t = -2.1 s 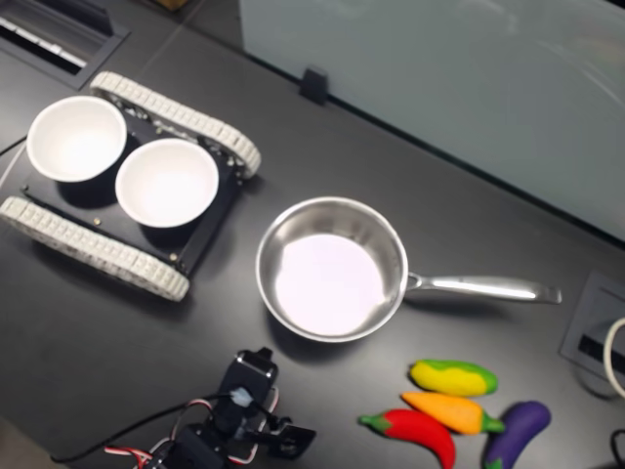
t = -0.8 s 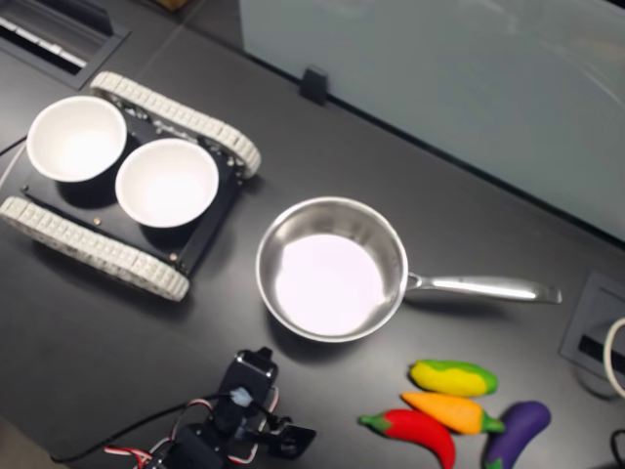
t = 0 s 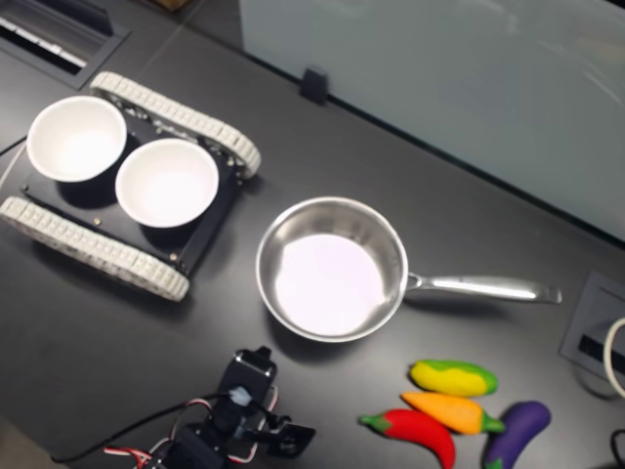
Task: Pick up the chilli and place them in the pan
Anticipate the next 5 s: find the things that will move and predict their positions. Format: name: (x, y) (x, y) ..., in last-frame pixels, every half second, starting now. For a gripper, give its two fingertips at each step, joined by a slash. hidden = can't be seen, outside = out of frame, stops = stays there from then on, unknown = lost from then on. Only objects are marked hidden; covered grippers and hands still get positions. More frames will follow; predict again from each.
black robot gripper: (266, 349)/(262, 355) (261, 346)/(257, 352) (257, 342)/(254, 348) (268, 337)/(263, 344) (290, 336)/(285, 343) (316, 344)/(310, 351) (348, 367)/(342, 373) (379, 389)/(373, 394) (410, 410)/(402, 414) (429, 402)/(414, 425) (439, 387)/(414, 430)

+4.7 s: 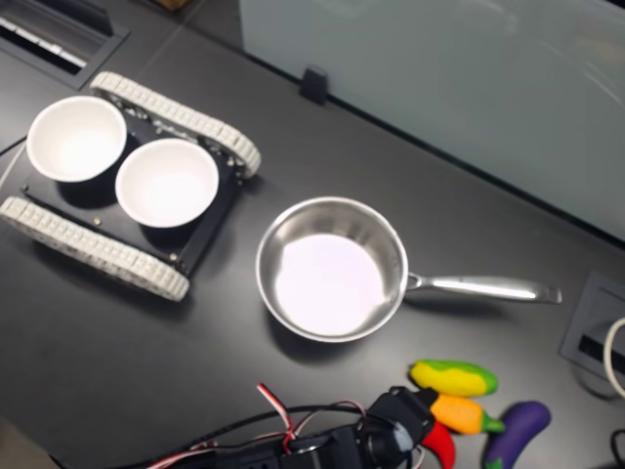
red chilli pepper: (417, 430) (417, 430) (417, 430) (417, 430) (417, 430) (417, 430) (417, 431) (420, 446) (420, 446) (427, 452) (435, 458)
black robot gripper: (435, 392)/(415, 427) (441, 383)/(413, 432) (428, 387)/(406, 437) (426, 403)/(409, 448) (424, 410)/(410, 453) (421, 410)/(411, 453) (418, 412)/(411, 454) (418, 428)/(413, 455) (418, 428)/(413, 455) (429, 436)/(422, 461) (439, 444)/(431, 467)

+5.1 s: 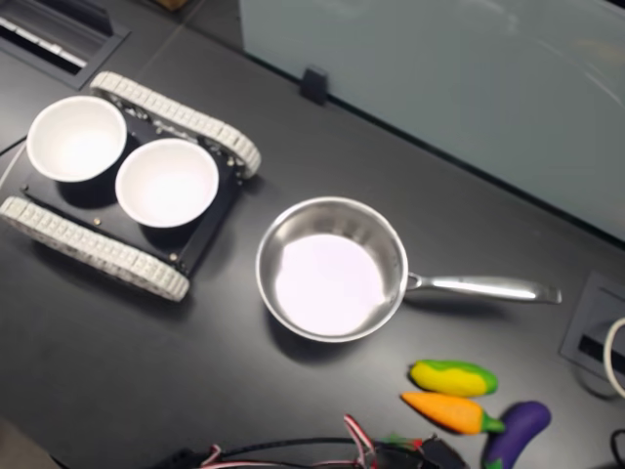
red chilli pepper: (436, 459) (458, 413) (462, 359) (401, 282) (355, 258) (337, 262) (319, 267) (327, 258) (322, 251) stops
black robot gripper: (441, 446)/(433, 467) (466, 403)/(449, 423) (473, 351)/(451, 370) (409, 272)/(392, 294) (360, 245)/(347, 269) (342, 249)/(331, 273) (324, 252)/(314, 277) (323, 228)/(305, 279) (313, 222)/(295, 281) (300, 239)/(280, 299) (273, 271)/(256, 325)

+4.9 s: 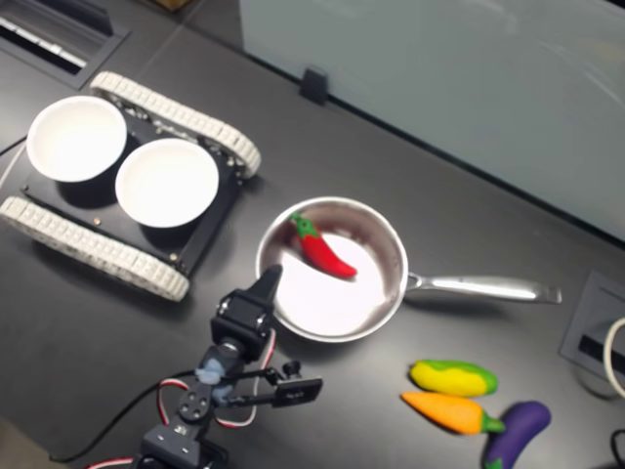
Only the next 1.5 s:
black robot gripper: (278, 267)/(260, 321) (253, 290)/(240, 338) (255, 309)/(246, 340) (258, 328)/(252, 343)

